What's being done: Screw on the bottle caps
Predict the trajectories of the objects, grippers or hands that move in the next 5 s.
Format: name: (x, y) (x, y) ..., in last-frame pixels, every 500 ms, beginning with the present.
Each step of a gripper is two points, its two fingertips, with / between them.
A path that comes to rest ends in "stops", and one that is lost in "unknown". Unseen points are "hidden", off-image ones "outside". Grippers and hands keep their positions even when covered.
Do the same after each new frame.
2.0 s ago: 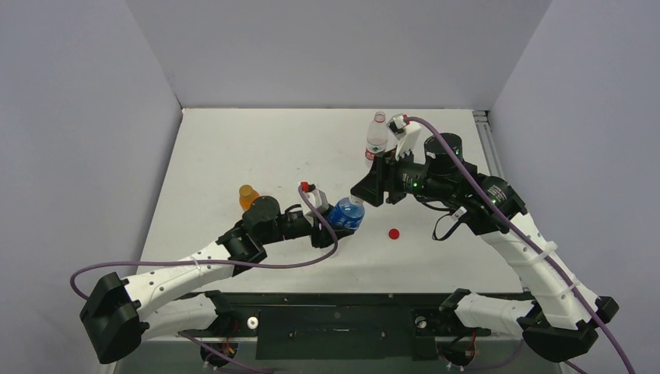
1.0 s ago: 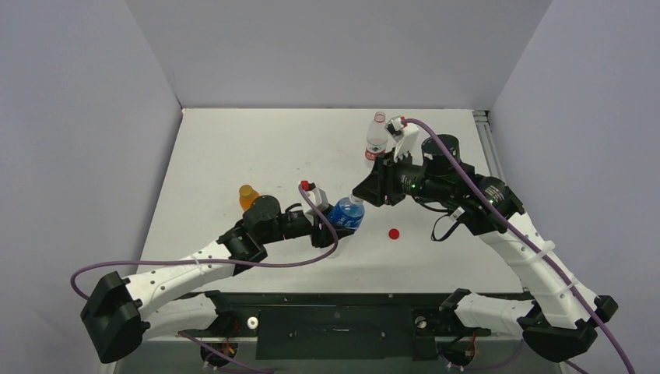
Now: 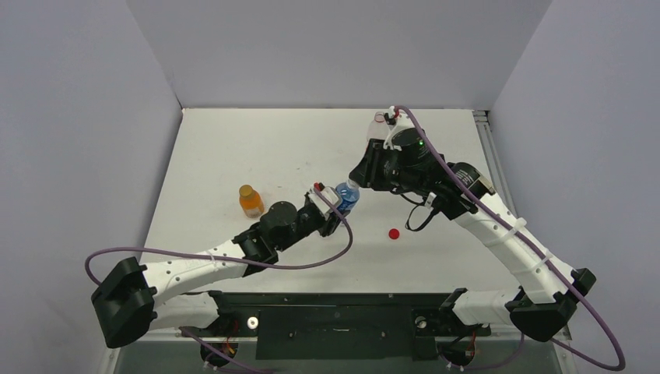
clear bottle with blue label: (344, 199) (346, 189) (347, 184) (347, 183) (343, 192) (345, 206) (345, 213) (345, 211) (345, 209) (346, 202) (349, 194)
robot's left gripper: (343, 199)/(350, 207) (342, 186)/(350, 192) (342, 180)/(350, 186) (343, 179)/(352, 185) (349, 190)/(355, 199) (355, 205)/(358, 214) (355, 206)/(358, 215) (354, 205)/(357, 214) (354, 203)/(357, 212) (353, 201)/(357, 209) (354, 193)/(360, 201)
robot's right gripper: (350, 176)/(357, 177) (355, 167)/(361, 169) (352, 160)/(361, 164) (359, 155)/(381, 163) (361, 155)/(384, 155) (339, 163)/(358, 158) (335, 165)/(354, 160) (338, 164)/(354, 161) (342, 164)/(352, 162) (345, 164)/(351, 163) (350, 159)/(357, 159)

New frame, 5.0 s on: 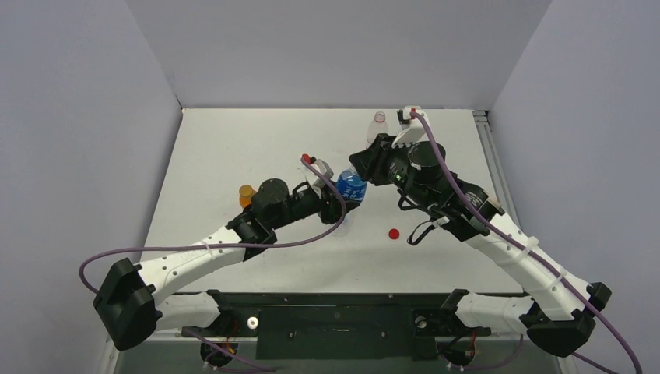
clear bottle with blue label: (349, 194) (348, 177) (345, 172) (340, 172) (341, 186) (346, 206) (345, 206) stops
robot's left gripper: (354, 191)/(360, 199) (348, 174)/(358, 180) (344, 169)/(354, 175) (339, 174)/(349, 179) (349, 187)/(355, 195) (356, 204)/(359, 213) (354, 201)/(358, 209) stops
robot's right gripper: (351, 158)/(357, 157) (354, 147)/(362, 149) (349, 144)/(362, 149) (355, 139)/(380, 148) (351, 145)/(372, 145) (323, 161)/(341, 156) (323, 159)/(341, 154) (322, 160)/(342, 155) (327, 162)/(347, 158) (345, 168)/(363, 162) (341, 159)/(362, 157)

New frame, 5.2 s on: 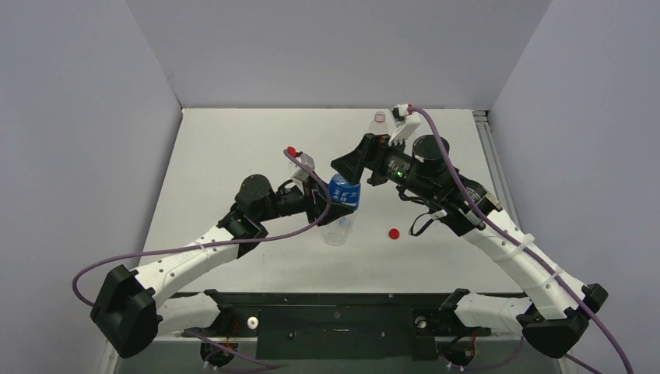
clear bottle with blue label: (340, 205) (344, 208) (342, 207) (337, 205) (337, 215) (337, 221) (338, 220) (350, 199) (349, 182) (342, 189) (342, 223)
robot's left gripper: (352, 200)/(354, 208) (355, 203)/(358, 211) (353, 201)/(355, 209) (349, 204)/(350, 212) (348, 217)/(348, 225) (349, 219)/(349, 227) (350, 218)/(350, 226) (355, 199)/(360, 207) (345, 184)/(353, 190) (347, 191)/(352, 199) (353, 225)/(352, 233)
robot's right gripper: (332, 162)/(353, 160) (324, 164)/(344, 160) (333, 165)/(353, 161) (357, 161)/(376, 158) (349, 179)/(363, 173) (348, 180)/(355, 177) (347, 180)/(351, 178) (354, 168)/(361, 169) (357, 161)/(365, 165) (366, 150)/(386, 153) (351, 186)/(364, 179)

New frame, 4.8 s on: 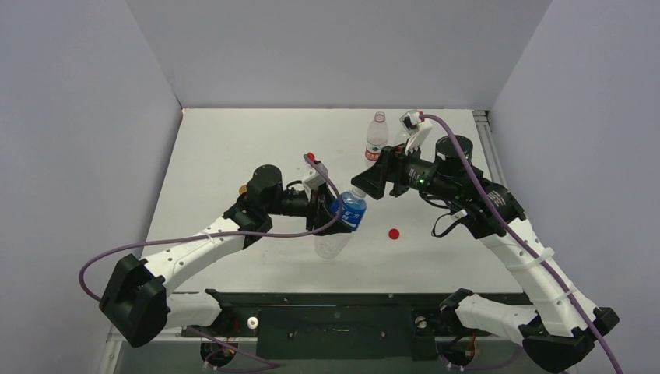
clear bottle with blue label: (342, 222) (341, 226) (340, 228) (342, 218) (346, 203) (343, 189) (331, 200) (329, 217) (330, 223) (335, 212) (337, 197)
robot's left gripper: (354, 220)/(353, 228) (353, 227)/(351, 235) (353, 227)/(351, 235) (353, 225)/(352, 233) (352, 205)/(358, 213) (338, 191)/(346, 198) (333, 190)/(338, 198) (342, 218)/(340, 227) (343, 222)/(341, 230) (346, 211)/(347, 219) (336, 195)/(345, 202)
robot's right gripper: (353, 178)/(368, 173) (348, 194)/(357, 188) (349, 192)/(356, 187) (352, 189)/(356, 186) (354, 175)/(360, 175) (348, 167)/(360, 171) (359, 159)/(377, 158) (339, 187)/(350, 178) (333, 186)/(338, 181) (339, 178)/(344, 176) (339, 168)/(346, 169)

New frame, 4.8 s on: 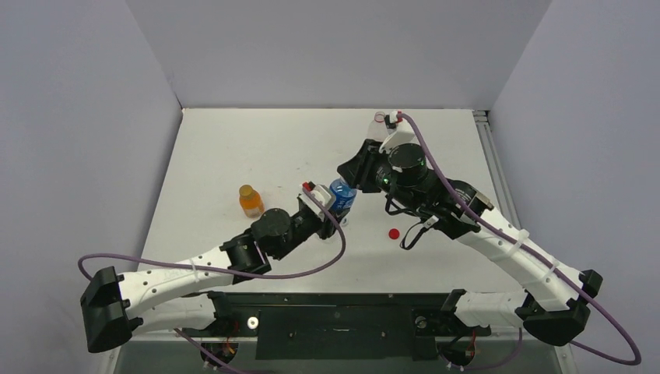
clear bottle with blue label: (339, 201) (332, 197) (330, 213) (333, 220) (336, 206) (339, 193) (321, 192) (303, 192) (301, 185) stops
robot's left gripper: (340, 197)/(348, 205) (331, 188)/(338, 196) (343, 217)/(344, 226) (346, 225)/(344, 234) (346, 213)/(348, 222) (342, 198)/(349, 206) (312, 181)/(321, 184) (297, 179)/(306, 180) (301, 183)/(310, 185) (306, 183)/(313, 188) (306, 181)/(314, 186)
robot's right gripper: (339, 169)/(346, 169) (349, 156)/(371, 161) (348, 184)/(361, 176) (340, 190)/(344, 186) (343, 181)/(348, 179) (347, 174)/(353, 175) (374, 167)/(392, 173) (384, 191)/(401, 198) (355, 168)/(371, 174) (304, 152)/(321, 154) (301, 161)/(308, 161)

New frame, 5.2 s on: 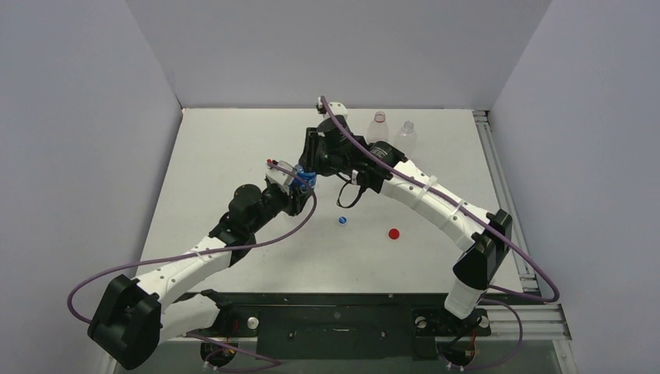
clear bottle with blue label: (302, 183) (293, 172) (273, 169) (257, 165) hidden hidden hidden hidden hidden hidden hidden
robot's left gripper: (305, 182)/(314, 188) (271, 178)/(299, 190) (233, 173)/(266, 182) (212, 171)/(246, 176) (203, 171)/(238, 174) stops
robot's right gripper: (300, 162)/(307, 162) (291, 151)/(299, 150) (269, 147)/(276, 145) (251, 147)/(258, 144) (245, 149)/(252, 147) (245, 154)/(251, 151) (243, 155)/(251, 152) stops

